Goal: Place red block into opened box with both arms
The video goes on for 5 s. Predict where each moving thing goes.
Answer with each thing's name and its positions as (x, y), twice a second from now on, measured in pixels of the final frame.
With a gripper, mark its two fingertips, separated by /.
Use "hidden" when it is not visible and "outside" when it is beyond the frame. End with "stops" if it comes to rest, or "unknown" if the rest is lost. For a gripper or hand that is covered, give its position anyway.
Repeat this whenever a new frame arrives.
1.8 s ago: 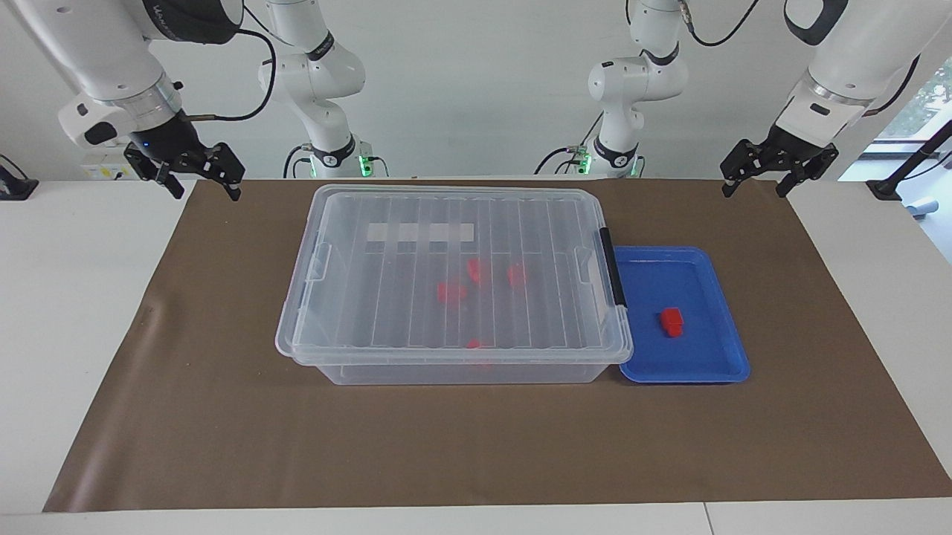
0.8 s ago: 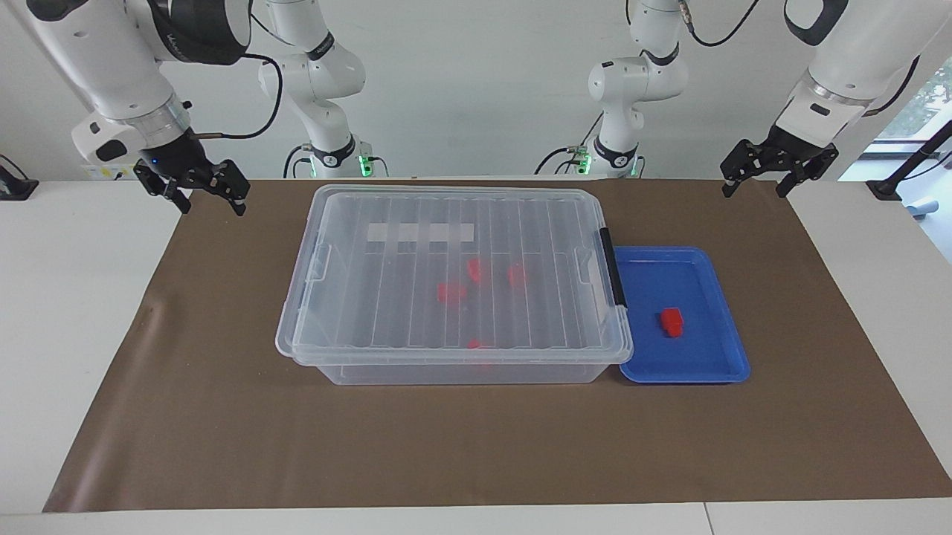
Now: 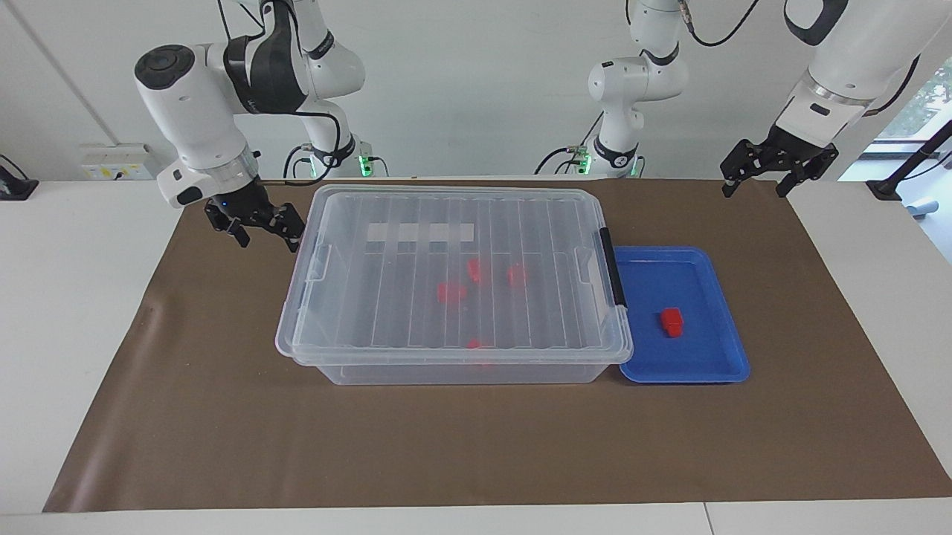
clear plastic box lid: (452, 272) (452, 272) (452, 272) (441, 272) (416, 272) (380, 272) (355, 272) (341, 272) stops
robot's left gripper: (733, 191)/(783, 190) (733, 191)/(783, 190) (733, 191)/(783, 190) (733, 191)/(783, 190) (733, 191)/(783, 190) (733, 191)/(783, 190) (732, 191)/(783, 190) (731, 189)/(781, 189) (726, 220)/(775, 219) (699, 268)/(744, 267) (662, 306)/(703, 307)
robot's right gripper: (246, 242)/(292, 246) (261, 259)/(305, 264) (268, 259)/(311, 265) (257, 262)/(300, 266) (232, 265)/(277, 266) (200, 265)/(246, 262) (171, 261)/(218, 257) (158, 259)/(205, 254) (154, 258)/(201, 253) (150, 249)/(200, 244) (179, 206)/(231, 202)

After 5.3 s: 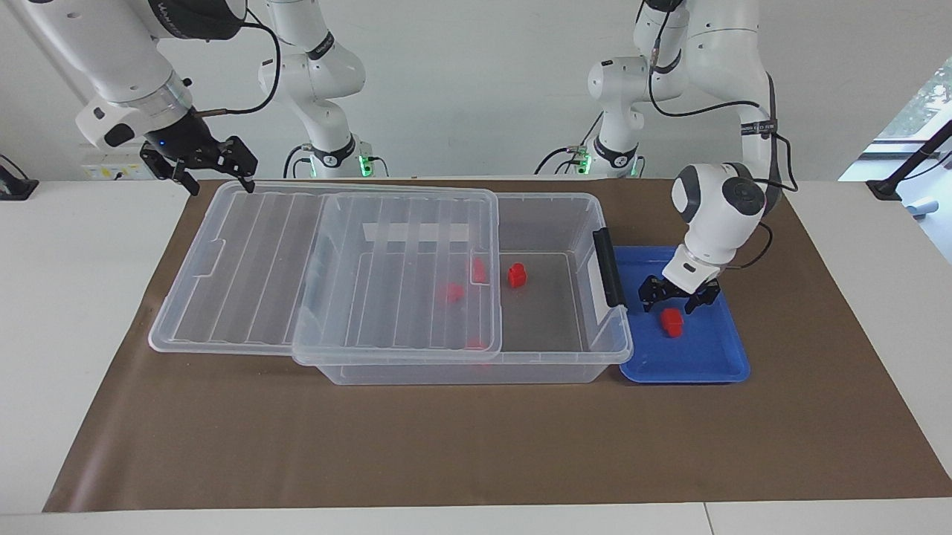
red block: (671, 321) (673, 320) (681, 300) (668, 254) (611, 253) (563, 271) (548, 304) (536, 314) stops
robot's left gripper: (651, 308)/(689, 309) (664, 314)/(678, 315) (675, 299)/(690, 299) (672, 243)/(688, 244) (598, 234)/(614, 238) (554, 275)/(569, 279) (541, 300)/(555, 304) (529, 306)/(546, 312) (526, 286)/(567, 298) (548, 245)/(593, 252) (625, 236)/(672, 234)
robot's right gripper: (196, 191)/(248, 189) (210, 188)/(264, 188) (207, 187)/(260, 189) (184, 190)/(237, 194) (187, 190)/(240, 194) (187, 190)/(240, 194) (187, 190)/(240, 194) (187, 190)/(240, 194) (188, 190)/(240, 194) (185, 194)/(236, 197) (164, 224)/(174, 224)

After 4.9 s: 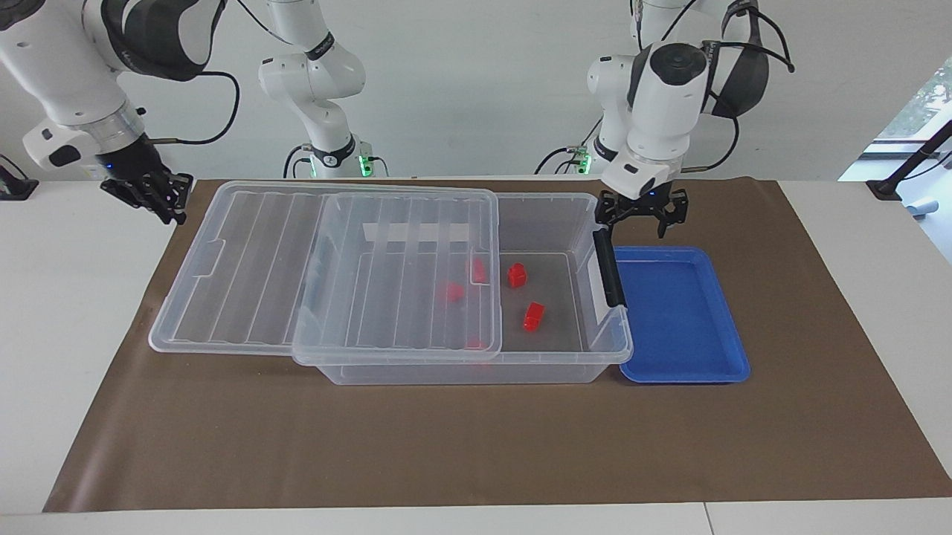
clear plastic box lid: (335, 272) (335, 272) (335, 272) (335, 272) (347, 272) (378, 273) (406, 273) (431, 273) (443, 273) (452, 273) (455, 273)
robot's left gripper: (614, 234)/(662, 233) (671, 235)/(718, 231) (692, 220)/(741, 217) (695, 219)/(744, 216) (714, 211)/(763, 208) (740, 198)/(789, 196) (736, 191)/(785, 192) (731, 191)/(781, 192) (740, 193)/(791, 193) stops
robot's right gripper: (167, 220)/(182, 220) (151, 239)/(151, 239) (170, 253)/(170, 253) (183, 259)/(184, 259) (199, 262)/(199, 262) (227, 265)/(228, 265) (252, 267)/(252, 267) (276, 267)/(276, 267) (291, 265)/(291, 265) stops

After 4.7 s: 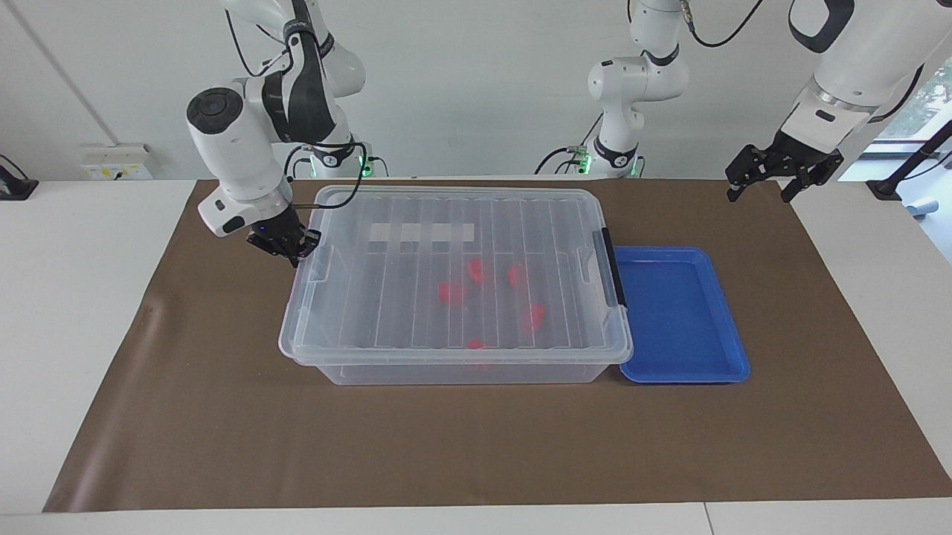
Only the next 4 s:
robot's right gripper: (298, 265)/(298, 265) (298, 265)/(299, 265) (296, 259)/(297, 259) (248, 204)/(248, 204) (217, 195)/(246, 198) (199, 188)/(248, 196) stops

